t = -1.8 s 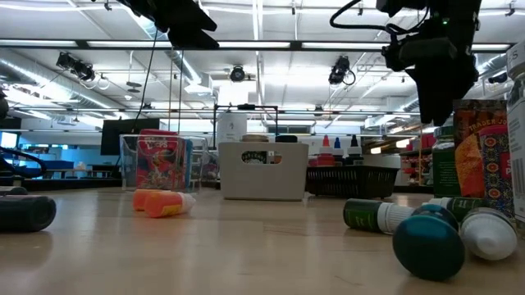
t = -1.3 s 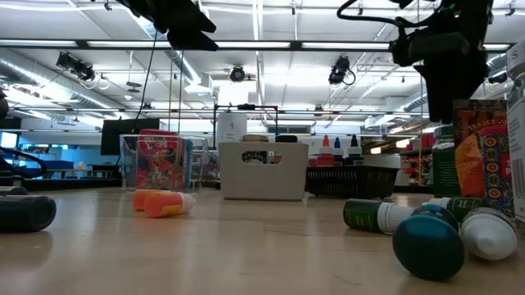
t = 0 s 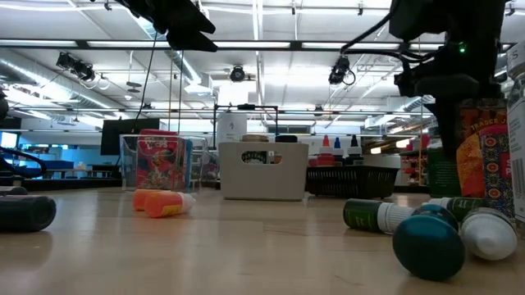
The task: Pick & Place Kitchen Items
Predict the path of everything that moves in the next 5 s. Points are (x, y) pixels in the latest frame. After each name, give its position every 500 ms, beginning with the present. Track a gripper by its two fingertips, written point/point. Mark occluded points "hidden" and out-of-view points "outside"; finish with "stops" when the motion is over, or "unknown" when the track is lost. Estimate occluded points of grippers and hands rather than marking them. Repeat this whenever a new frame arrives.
green spice jar: (445, 164) (405, 154) (362, 134) (305, 75) (289, 113) (293, 154) (296, 164) (297, 165) (293, 166) stops
white plastic basket: (263, 171) (263, 171) (263, 171) (263, 171) (263, 171) (280, 171) (285, 171) (288, 171) stops
robot's right gripper: (451, 158)/(461, 156) (436, 156)/(444, 156) (366, 124)/(372, 133) (311, 53)/(315, 66) (296, 106)/(300, 112) (301, 150)/(304, 150) (303, 158)/(302, 155) (302, 157)/(302, 152) (301, 156)/(300, 149) (305, 151)/(306, 142) (304, 134)/(305, 128)

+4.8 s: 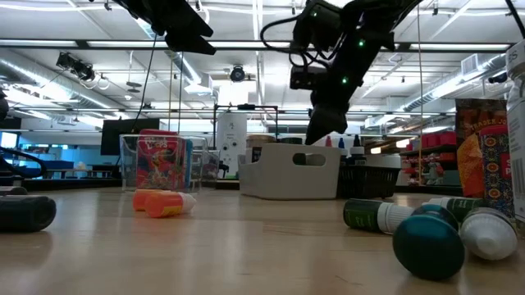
robot's right gripper: (306, 144)/(307, 135) (311, 114)/(308, 117) (366, 102)/(357, 118) (457, 42)/(439, 88) outside outside outside outside outside (518, 103)/(517, 125) (516, 104)/(521, 124)

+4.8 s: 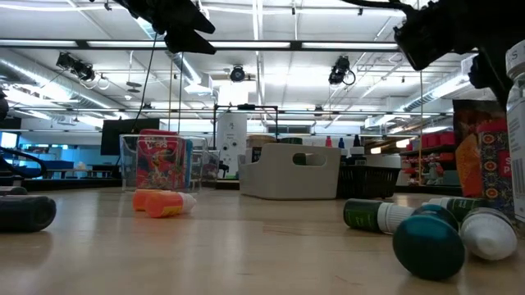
robot's right gripper: (523, 102)/outside (520, 108)/(517, 126) (491, 84)/(489, 101) outside outside/(521, 123) outside outside/(521, 127) (512, 118)/(502, 128) outside/(509, 129) outside/(517, 128) outside

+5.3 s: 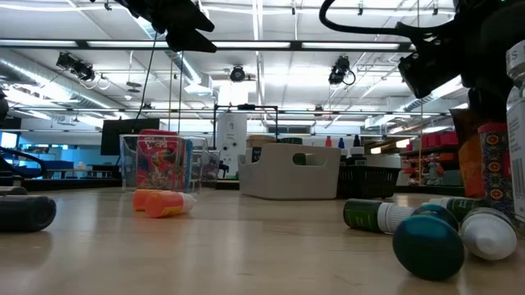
red patterned paprika tin: (505, 170) (437, 156) (369, 142) (301, 128) (303, 142) (306, 156) (308, 166) stops
robot's right gripper: outside (469, 135)/(469, 145) (320, 94)/(327, 97) (307, 124)/(303, 122) (311, 153)/(302, 150) (312, 157)/(302, 153) (314, 162)/(301, 158) (317, 157)/(306, 149) (326, 136)/(321, 127) (388, 104)/(384, 113) (432, 100)/(427, 104)

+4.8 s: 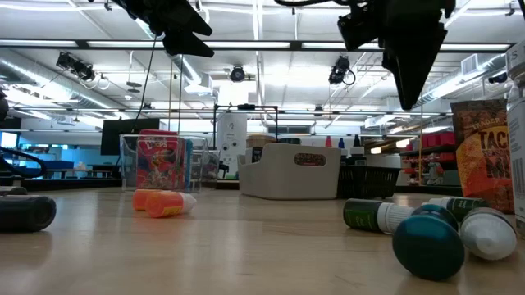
robot's left gripper: (213, 54)/(211, 33) (213, 54)/(211, 33) (213, 54)/(211, 33) (213, 55)/(211, 33) (213, 54)/(211, 33) (217, 38)/(198, 7) (217, 53)/(198, 28) (217, 58)/(201, 32) stops
robot's right gripper: (411, 104)/(407, 108) (453, 85)/(442, 97) (365, 31)/(353, 60) (330, 31)/(323, 41) (318, 17)/(311, 30) outside/(295, 11) outside/(272, 14) outside/(271, 16) outside/(350, 3) (386, 20)/(385, 28) outside

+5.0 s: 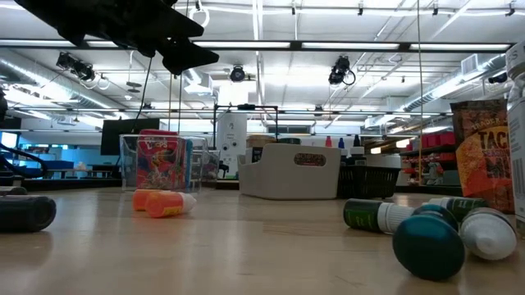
spice jar with white label and lid: (523, 139) (523, 139) (523, 139) (523, 139) (523, 139) (522, 137) (521, 140) (521, 140) (512, 138) (453, 124) (316, 91)
robot's right gripper: outside outside outside outside/(420, 11) outside/(451, 11) outside/(461, 61) outside/(446, 41) outside/(453, 73) outside/(462, 101) (444, 53)/(410, 85) (288, 45)/(298, 58)

